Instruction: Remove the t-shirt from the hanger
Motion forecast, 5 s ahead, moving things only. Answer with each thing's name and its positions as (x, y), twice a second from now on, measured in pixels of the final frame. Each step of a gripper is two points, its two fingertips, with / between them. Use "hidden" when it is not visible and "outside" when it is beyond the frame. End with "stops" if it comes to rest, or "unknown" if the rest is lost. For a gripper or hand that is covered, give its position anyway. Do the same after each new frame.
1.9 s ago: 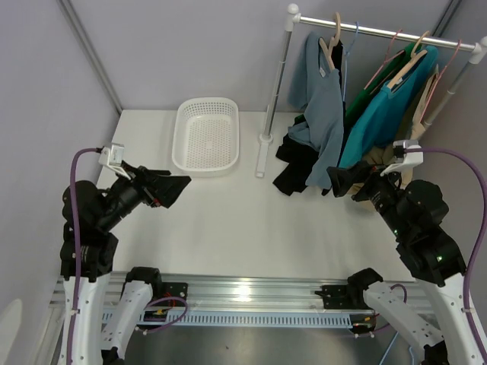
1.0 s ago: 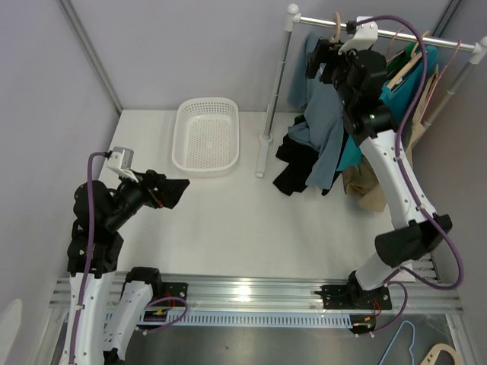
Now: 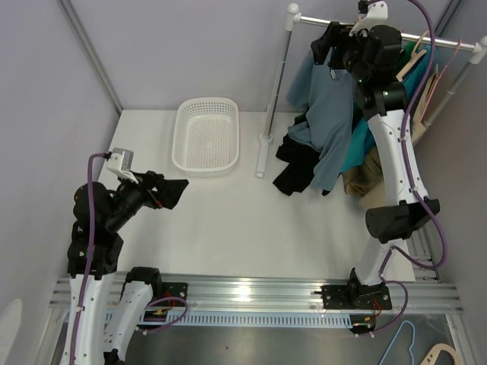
grey-blue t-shirt: (326, 114) (325, 113) (325, 112) (324, 111) (322, 111) (322, 111) (321, 108) (321, 119) (312, 151) (304, 171) (304, 166)
beige hanger: (342, 65) (343, 65) (344, 65) (342, 64) (337, 64) (335, 63) (332, 59) (331, 73) (326, 106) (320, 123) (316, 118)
black t-shirt: (314, 141) (314, 141) (314, 141) (314, 141) (314, 141) (314, 141) (314, 141) (314, 143) (314, 147) (315, 151) (316, 152)
robot's left gripper: (163, 175)/(186, 179) (163, 175)/(186, 179) (163, 175)/(186, 180) (163, 175)/(186, 180) (163, 175)/(186, 180) (163, 175)/(186, 179) (163, 175)/(186, 179) (162, 174)/(185, 177) (176, 167)/(199, 178) (260, 191)/(279, 221) (273, 189)/(294, 218)
robot's right gripper: (313, 44)/(338, 45) (335, 44)/(361, 47) (329, 47)/(353, 51) (329, 42)/(352, 45) (330, 41)/(341, 41) (333, 42)/(339, 42) (334, 43)/(334, 43) (332, 52)/(332, 52) (350, 90)/(351, 90) (325, 97)/(326, 97) (317, 91)/(317, 91)

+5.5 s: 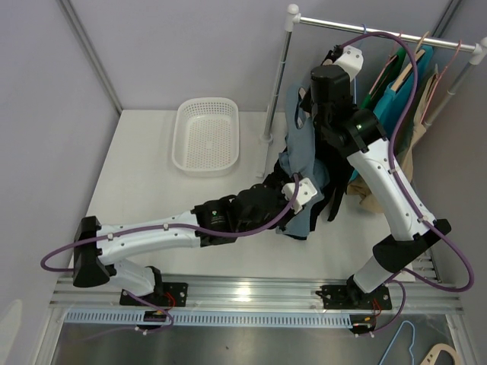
grey-blue t-shirt: (303, 161) (298, 191) (296, 206) (282, 185) (222, 134) (189, 141) (191, 115) (192, 143) (198, 163) stops
beige hanger: (311, 114) (314, 122) (315, 136) (338, 186) (333, 177) (325, 158) (319, 150) (321, 143) (331, 100) (324, 70) (317, 70)
robot's left gripper: (305, 204)/(305, 205) (305, 279)/(305, 279) (300, 259)/(300, 259) (260, 165)/(260, 165) (193, 53)/(193, 53) (177, 15)/(177, 15) outside (184, 63)/(184, 63) (197, 145)/(201, 142) (202, 123)/(223, 112) (200, 117)/(221, 108)
robot's right gripper: (312, 92)/(312, 92) (318, 91)/(318, 91) (310, 103)/(310, 103) (337, 145)/(337, 145) (337, 136)/(337, 136) (330, 118)/(330, 118) (322, 113)/(323, 113) (323, 108)/(323, 108) (342, 60)/(342, 60) (323, 28)/(324, 28) (316, 34)/(316, 34)

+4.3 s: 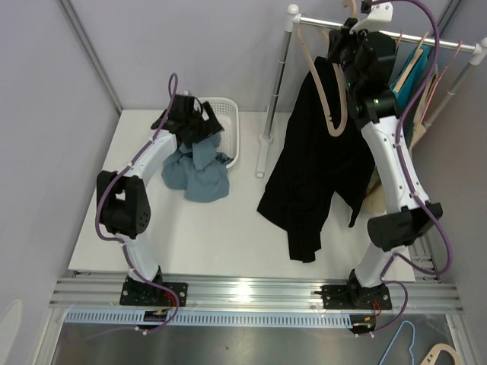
beige hanger: (326, 70) (319, 70) (310, 71) (302, 74) (308, 72) stops
blue wire hanger: hidden hidden hidden (351, 81) (351, 81) (351, 81) (351, 81) (350, 80) (350, 76) (360, 91) (363, 116)
green t-shirt: (367, 102) (367, 102) (367, 102) (367, 102) (367, 102) (367, 103) (367, 104) (364, 110) (361, 114) (357, 113) (352, 114)
robot's left gripper: (202, 141)/(222, 129) (196, 109)/(218, 100) (195, 130)/(217, 122) (188, 110)/(211, 102) (183, 99)/(207, 93) (200, 97)/(226, 95) (203, 99)/(229, 97) (206, 99)/(232, 96) (205, 91)/(231, 89) (227, 90)/(258, 100) (272, 174)/(293, 207)
robot's right gripper: (332, 32)/(333, 32) (316, 33)/(316, 33) (313, 37)/(314, 37) (284, 46)/(305, 46) (329, 55)/(359, 57) (342, 62)/(370, 65) (341, 63)/(366, 66) (346, 62)/(351, 62) (348, 57)/(348, 57) (357, 67)/(357, 67) (380, 104)/(380, 104)

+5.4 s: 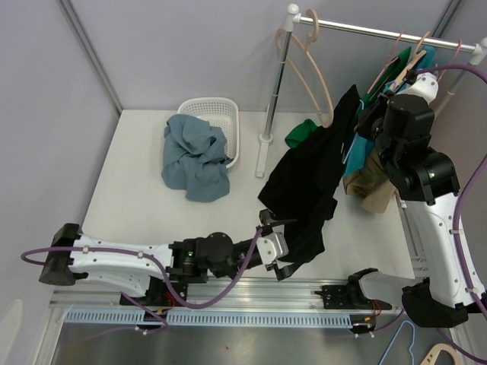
black t-shirt: (310, 176) (307, 180) (305, 196) (303, 208) (298, 204) (278, 186) (240, 143) (214, 124) (212, 140) (218, 156) (218, 156)
blue wire hanger: (355, 132) (349, 131) (342, 148) (348, 163) (356, 161) (350, 138) (339, 97) (337, 72) (333, 70) (328, 75) (323, 77)
green t-shirt: (348, 116) (347, 116) (343, 120) (340, 123) (338, 126) (336, 129) stops
robot's left gripper: (296, 220)/(311, 256) (320, 205)/(322, 209) (326, 271)/(326, 271) (312, 231)/(312, 231) (287, 171)/(287, 171) (275, 145)/(275, 145) (212, 40)/(212, 40) outside (184, 64)/(184, 64) (202, 114)/(202, 114) (213, 115)/(220, 111)
robot's right gripper: (363, 112)/(363, 112) (352, 112)/(352, 112) (341, 115)/(341, 115) (347, 119)/(347, 119) (355, 144)/(355, 144) (349, 103)/(349, 103) (354, 59)/(354, 59) (340, 44)/(340, 44) (330, 39)/(330, 39) (317, 50)/(317, 50) (315, 54)/(321, 54)

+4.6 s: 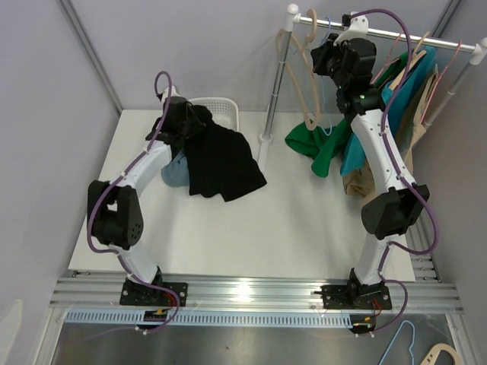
green t-shirt: (335, 131) (335, 131) (335, 131) (335, 131) (335, 131) (335, 131) (333, 128) (330, 129) (326, 128) (323, 131) (324, 134)
pink wire hanger: (384, 76) hidden (384, 76) (384, 76) hidden hidden hidden hidden hidden (355, 80) (356, 80)
robot's left gripper: (201, 122)/(201, 122) (204, 116)/(225, 107) (182, 93)/(207, 84) (193, 99)/(220, 93) (188, 104)/(215, 99) (189, 101)/(216, 96) (198, 106)/(225, 102) stops
robot's right gripper: (314, 52)/(314, 52) (319, 55)/(326, 55) (364, 46)/(388, 52) (377, 54)/(398, 64) (369, 68)/(388, 76) (370, 65)/(389, 72) (374, 62)/(385, 65) (378, 62)/(378, 62) (356, 62)/(356, 62) (345, 71)/(345, 71) (339, 81)/(349, 82)

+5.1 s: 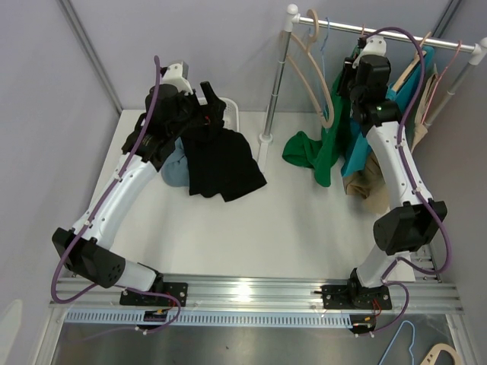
green t-shirt: (324, 135) (325, 128) (324, 128) (325, 126) (331, 132) (338, 180) (338, 193) (335, 195) (330, 215) (325, 229) (314, 231)
pink wire hanger: (357, 80) (358, 76) (358, 75) hidden (365, 85) (377, 138) (376, 151) (370, 155) (367, 165) (366, 174) (374, 190)
robot's left gripper: (198, 107)/(224, 104) (198, 106)/(224, 103) (198, 106)/(225, 103) (199, 106)/(226, 103) (202, 99)/(230, 99) (275, 174)/(298, 202) (306, 237)/(317, 273) (338, 223)/(346, 246) (349, 267)/(349, 267) (333, 290)/(333, 290) (299, 198)/(299, 198)
robot's right gripper: (342, 81)/(352, 82) (353, 59)/(364, 61) (352, 52)/(361, 54) (354, 53)/(354, 53) (364, 58)/(364, 58) (388, 114)/(388, 114) (376, 129)/(376, 129) (368, 131)/(368, 131) (362, 128)/(362, 128) (355, 133)/(355, 133) (370, 144)/(370, 144)

